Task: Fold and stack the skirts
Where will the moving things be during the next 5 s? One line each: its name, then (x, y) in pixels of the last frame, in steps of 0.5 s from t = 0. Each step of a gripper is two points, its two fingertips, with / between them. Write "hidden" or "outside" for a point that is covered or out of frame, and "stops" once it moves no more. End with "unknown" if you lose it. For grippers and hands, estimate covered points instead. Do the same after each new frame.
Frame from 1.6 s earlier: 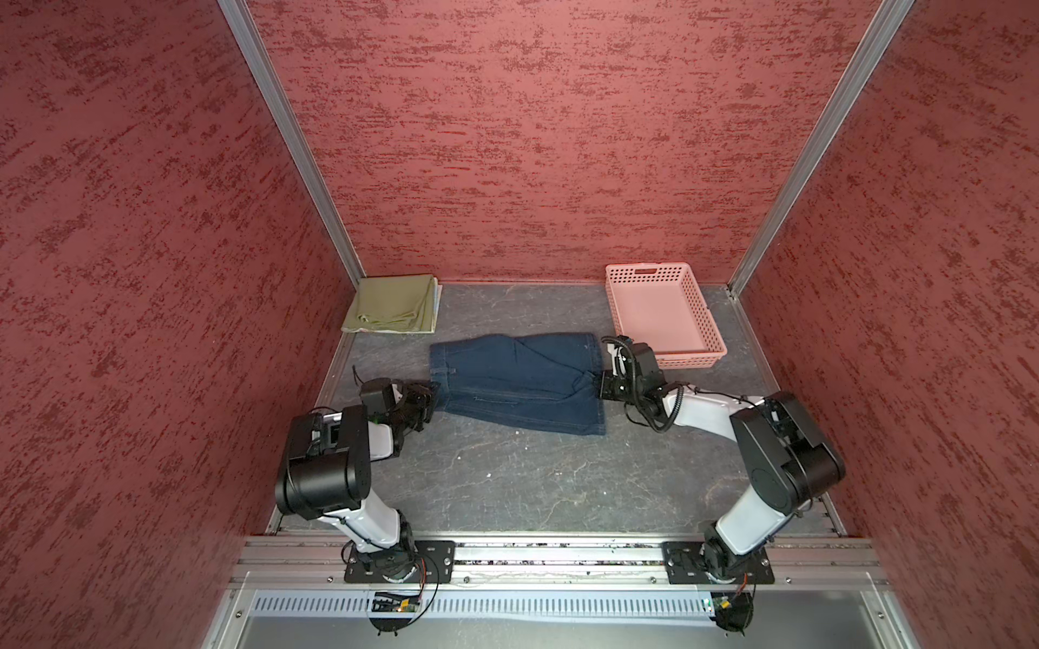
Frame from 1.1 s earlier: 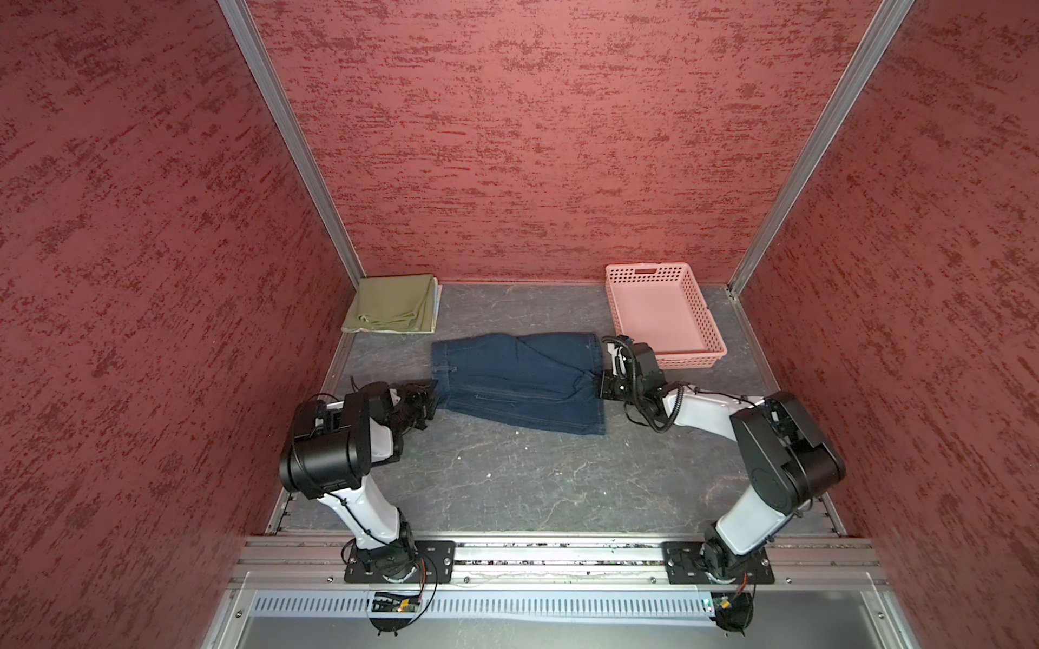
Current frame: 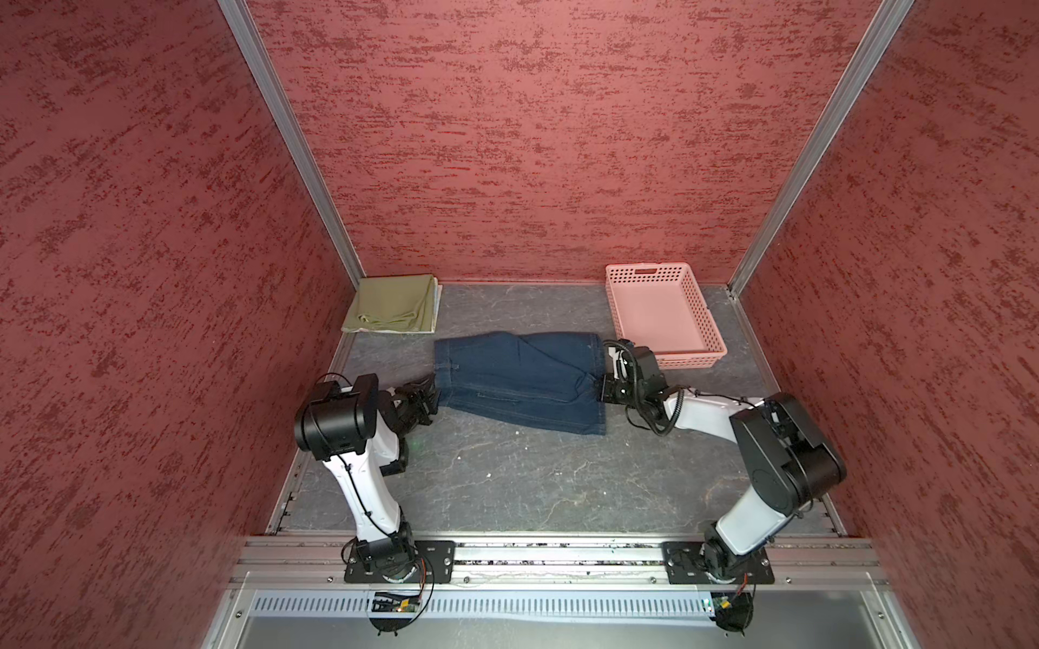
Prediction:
robot's left gripper: (440, 389)/(435, 377) (440, 387)/(439, 381) (440, 381)/(440, 380) (427, 361)/(427, 360) (430, 379)/(430, 378) (430, 395)/(431, 394) (427, 395)/(428, 388) (421, 357)/(439, 337) (451, 367)/(472, 353) (445, 375)/(466, 357) (426, 383)/(450, 363)
robot's right gripper: (593, 385)/(595, 385) (593, 384)/(595, 385) (595, 382)/(597, 382) (599, 351)/(601, 351) (604, 365)/(606, 365) (596, 412)/(598, 412) (595, 416)/(597, 416) (579, 365)/(603, 367) (562, 359)/(587, 363) (570, 353)/(595, 361) (584, 348)/(612, 353)

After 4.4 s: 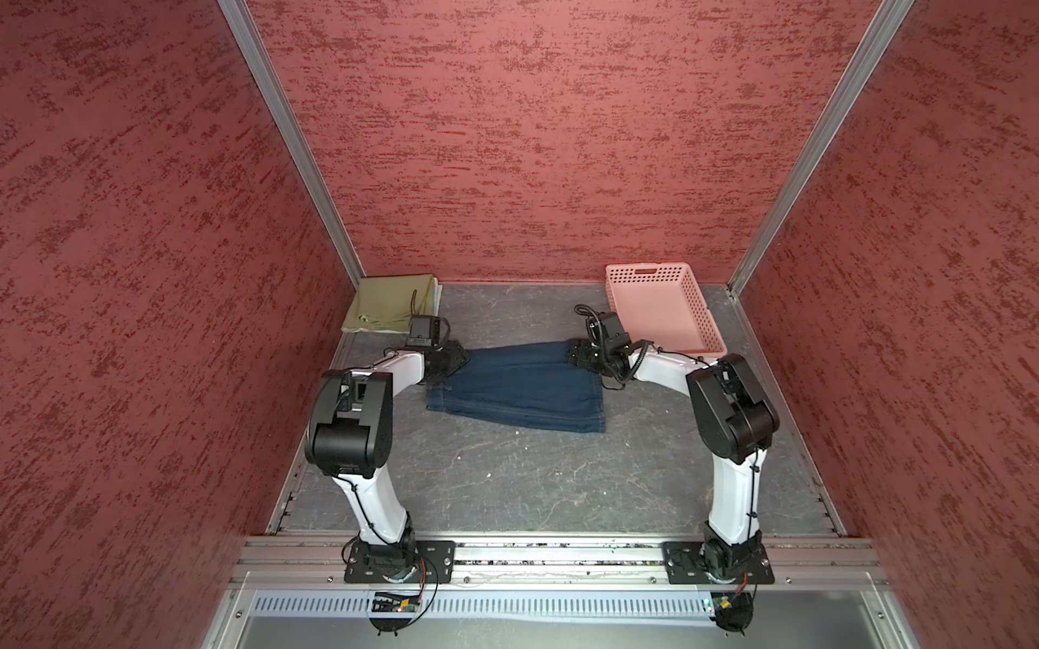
robot's left gripper: (446, 372)/(466, 357) (429, 375)/(453, 356) (422, 400)/(447, 380) (424, 404)/(442, 390) (435, 408)/(437, 407) (411, 420)/(435, 401) (415, 409)/(437, 394) (425, 403)/(433, 397) (428, 399)/(429, 398) (423, 379)/(424, 379) (460, 350)/(462, 350)
robot's right gripper: (570, 354)/(594, 362) (583, 343)/(611, 348) (581, 366)/(608, 370) (576, 367)/(602, 371) (567, 357)/(592, 359) (558, 344)/(583, 344) (571, 353)/(597, 355) (577, 368)/(604, 371) (578, 377)/(604, 381) (571, 377)/(589, 381) (556, 383)/(567, 386)

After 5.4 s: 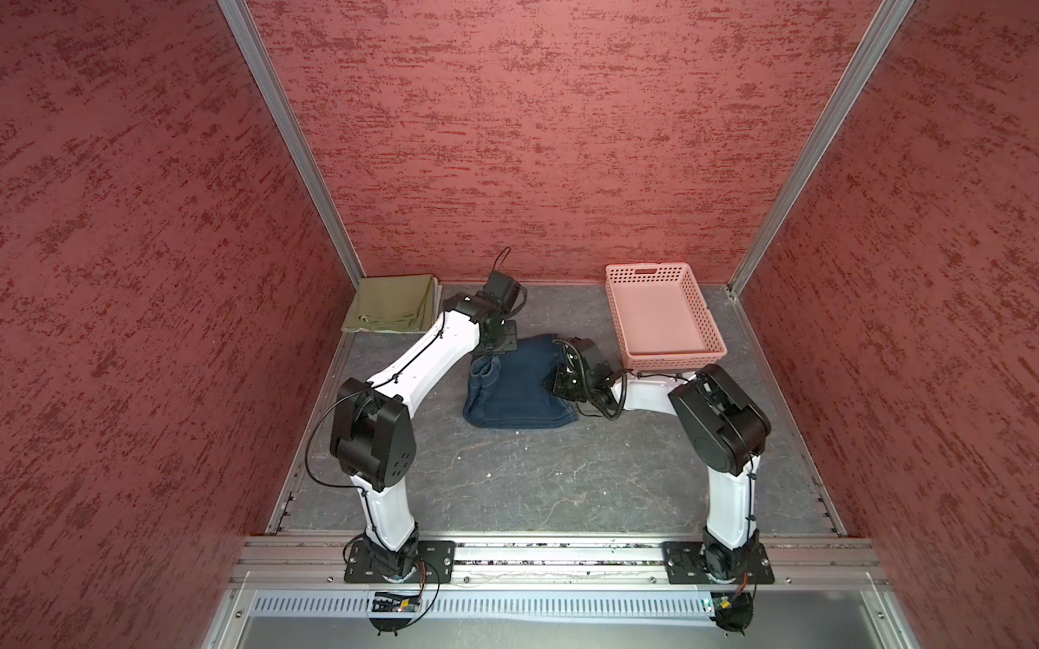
robot's left gripper: (497, 346)/(499, 346) (507, 349)/(509, 349) (512, 354)/(514, 354) (517, 359)/(518, 359) (532, 369)/(533, 369) (540, 372)/(542, 372) (538, 377)/(561, 376) (507, 366)/(537, 357) (510, 406)/(536, 395) (508, 402)/(535, 390) (463, 383)/(491, 369)
robot's right gripper: (542, 384)/(551, 387) (522, 384)/(537, 392) (551, 388)/(565, 397) (549, 389)/(557, 393) (549, 392)/(550, 392) (548, 392)/(548, 392) (569, 397)/(580, 403) (576, 389)/(592, 395) (549, 358)/(565, 362) (539, 375)/(553, 382) (543, 372)/(558, 377)

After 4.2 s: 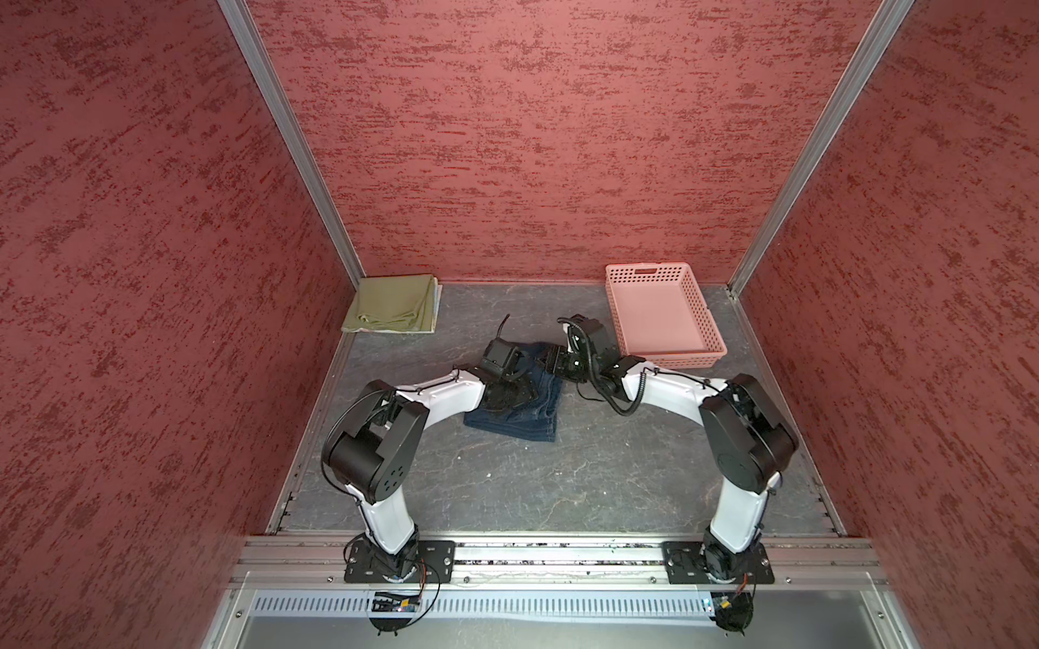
blue denim skirt: (518, 393) (524, 388) (530, 384) (536, 379) (537, 378) (537, 378) (527, 358) (499, 329) (459, 291) (433, 265) (416, 250)
robot's left gripper: (514, 405)/(539, 394) (488, 383)/(516, 371) (463, 386)/(490, 374) (481, 377)/(506, 366) (498, 368)/(518, 358) (516, 366)/(524, 361) (519, 348)/(522, 347) (485, 314)/(487, 313) (442, 262)/(443, 260) (415, 250)/(415, 247) (398, 219)/(398, 217)
robot's right gripper: (537, 358)/(552, 364) (540, 375)/(555, 382) (548, 368)/(564, 371) (553, 365)/(568, 366) (552, 364)/(567, 365) (550, 364)/(565, 366) (555, 361)/(576, 363) (566, 343)/(591, 344) (563, 348)/(587, 345) (557, 343)/(581, 338) (547, 343)/(572, 338)

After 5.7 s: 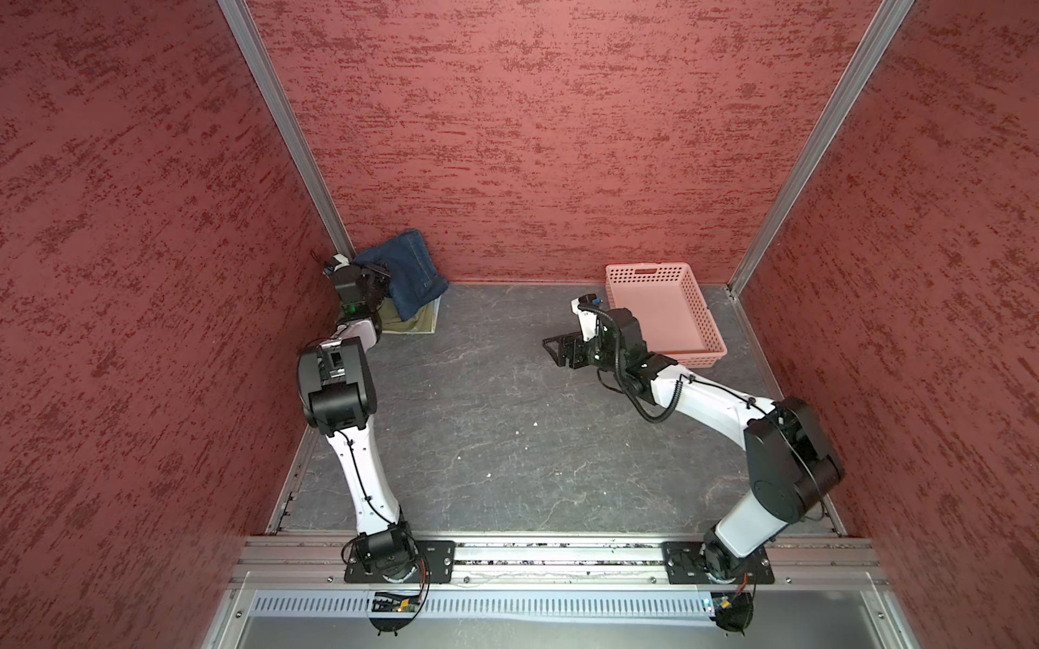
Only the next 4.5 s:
blue denim skirt: (401, 273) (401, 287) (396, 294) stops
robot's left gripper: (384, 262)/(384, 260) (368, 290)/(382, 272) (336, 302)/(365, 276) (387, 305)/(413, 286) (404, 308)/(425, 287) (403, 290)/(438, 278) (392, 385)/(430, 372) (399, 371)/(436, 364) stops
robot's right gripper: (544, 342)/(568, 337) (543, 343)/(567, 338) (542, 346)/(567, 341) (543, 348)/(567, 343) (545, 347)/(570, 342) (616, 325)/(654, 322) (670, 369)/(711, 376) (683, 366)/(723, 374) (681, 360)/(720, 368) (678, 361)/(717, 367)

